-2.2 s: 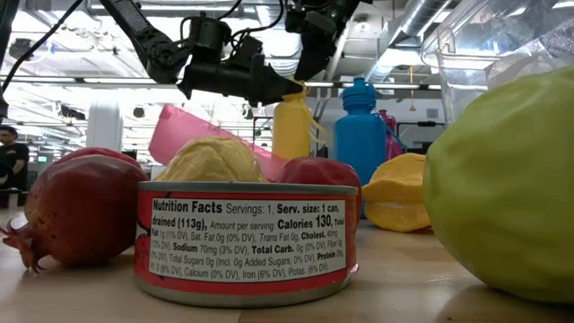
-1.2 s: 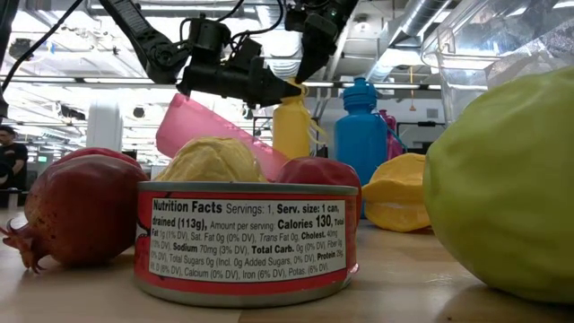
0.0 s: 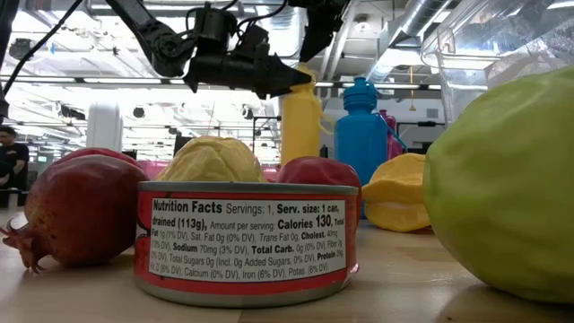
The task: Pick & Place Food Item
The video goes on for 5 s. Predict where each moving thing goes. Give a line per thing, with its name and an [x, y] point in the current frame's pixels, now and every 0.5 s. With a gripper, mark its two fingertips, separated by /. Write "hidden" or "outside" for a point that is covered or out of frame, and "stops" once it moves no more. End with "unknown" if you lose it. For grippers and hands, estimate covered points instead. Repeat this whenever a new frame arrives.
yellow water bottle: [300, 120] [301, 119] [301, 119] [302, 119] [302, 119] [302, 119] [302, 119] [303, 119] [303, 119] [307, 112] [320, 99]
robot's left gripper: [307, 84]/[310, 79] [307, 83]/[310, 79] [307, 83]/[311, 78] [307, 84]/[310, 79] [307, 83]/[311, 78] [307, 83]/[311, 78] [307, 83]/[311, 78] [307, 83]/[311, 78] [303, 77]/[307, 69] [270, 40]/[268, 28] [256, 62]/[253, 51]
robot's right gripper: [300, 58]/[301, 64] [301, 60]/[301, 65] [300, 60]/[300, 65] [296, 75]/[297, 80] [304, 70]/[304, 75] [301, 70]/[301, 74] [301, 70]/[301, 71] [303, 70]/[303, 71] [304, 70]/[304, 71] [304, 62]/[304, 63] [326, 43]/[327, 44]

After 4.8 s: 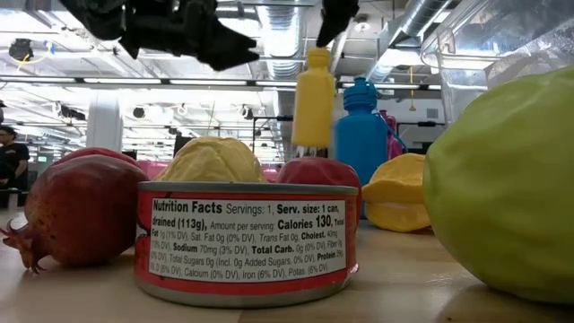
yellow water bottle: [314, 100] [332, 97] [352, 108] [376, 117] [387, 127] [384, 144] hidden hidden hidden hidden hidden
robot's right gripper: [319, 47]/[319, 48] [334, 51]/[335, 51] [350, 63]/[351, 64] [371, 73]/[373, 73] [381, 84]/[383, 85] [378, 103]/[379, 104] [375, 120]/[376, 120] [371, 128]/[372, 128] [375, 129]/[379, 130] [376, 120]/[381, 122] [362, 103]/[368, 106]

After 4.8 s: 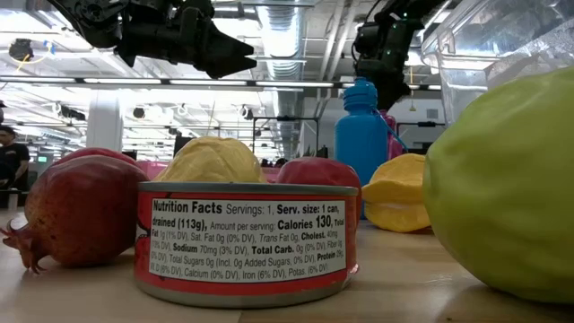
robot's left gripper: [256, 63]/[253, 52] [256, 63]/[253, 51] [256, 60]/[254, 48] [256, 61]/[254, 49] [261, 64]/[256, 50] [281, 53]/[274, 38] [300, 56]/[294, 40] [317, 50]/[312, 34] [334, 65]/[328, 52] [293, 49]/[291, 35] [264, 60]/[262, 47]
robot's right gripper: [371, 111]/[377, 114] [321, 57]/[325, 62] outside outside outside outside/[331, 0] [362, 12]/[363, 20] [381, 32]/[382, 39] [378, 60]/[379, 66] [361, 65]/[363, 72] [349, 83]/[352, 90]

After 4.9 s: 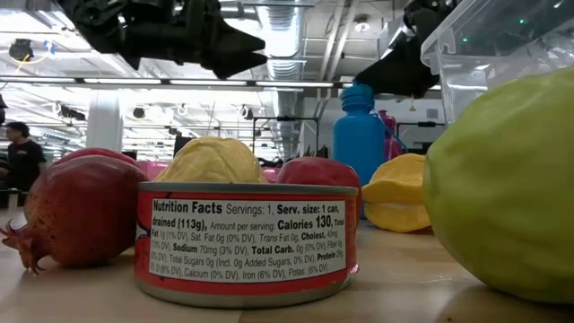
blue water bottle: [359, 153] [353, 152] [348, 151] [343, 150] [346, 150] [343, 151] [340, 152] [340, 148] [347, 124] [354, 101] [360, 82]
robot's right gripper: [352, 82]/[355, 89] [346, 84]/[349, 90] [347, 86]/[348, 87] [343, 78]/[344, 79] [338, 74]/[341, 81] [333, 83]/[338, 89] [329, 82]/[333, 87] [330, 83]/[332, 85] [329, 62]/[330, 63] [338, 31]/[339, 33] [349, 15]/[351, 17]

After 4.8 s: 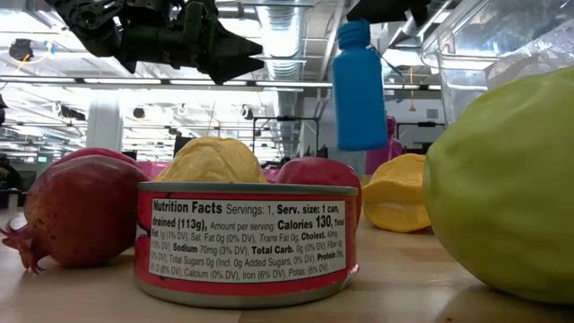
blue water bottle: [359, 87] [361, 74] [363, 62] [378, 49] [394, 66] [406, 90] [415, 114] [421, 138] [423, 149] [425, 160] [423, 160]
robot's right gripper: [347, 20]/[349, 21] [352, 9]/[355, 10] [363, 12]/[367, 13] outside [387, 12]/[391, 11] [398, 40]/[402, 39] [412, 54]/[415, 53] [413, 88]/[417, 88] [420, 111]/[424, 111] [420, 111]/[424, 111] [413, 112]/[428, 112]

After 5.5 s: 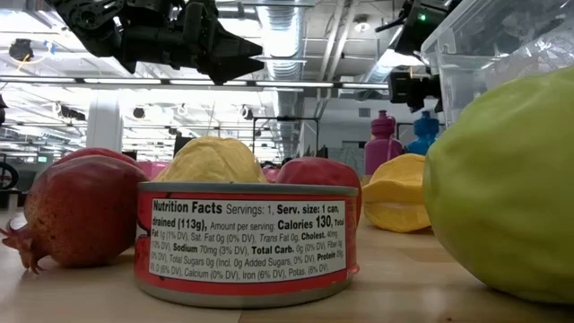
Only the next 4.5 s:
robot's left gripper: [264, 64]/[262, 51] [264, 64]/[262, 51] [264, 64]/[262, 51] [263, 65]/[262, 52] [262, 74]/[259, 61] [237, 87]/[233, 72] [216, 123]/[211, 113] [233, 139]/[229, 135] [246, 143]/[243, 142] [247, 147]/[244, 145]
robot's right gripper: [409, 104]/[431, 104] [392, 61]/[412, 59] [353, 42]/[370, 41] outside outside/[282, 0] [289, 39]/[285, 54] [304, 78]/[301, 86] [318, 88]/[312, 94] [325, 82]/[322, 81] [325, 67]/[322, 67]

